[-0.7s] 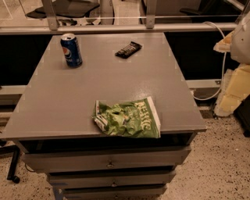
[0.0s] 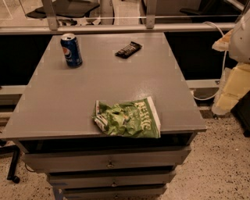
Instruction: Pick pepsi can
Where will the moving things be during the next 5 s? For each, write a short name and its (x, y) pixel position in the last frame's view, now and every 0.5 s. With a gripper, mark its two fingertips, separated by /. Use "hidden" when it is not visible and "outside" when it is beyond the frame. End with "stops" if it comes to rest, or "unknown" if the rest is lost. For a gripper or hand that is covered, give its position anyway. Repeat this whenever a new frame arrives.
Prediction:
robot gripper: (216, 111)/(213, 47) (173, 104)/(177, 47) (129, 96)/(141, 46) (125, 93)/(140, 41) (110, 89)/(128, 38) (90, 73)/(110, 27) (71, 63)/(93, 21) (63, 61)/(85, 24) (61, 62)/(82, 29) (61, 62)/(79, 35) (59, 57)/(72, 42)

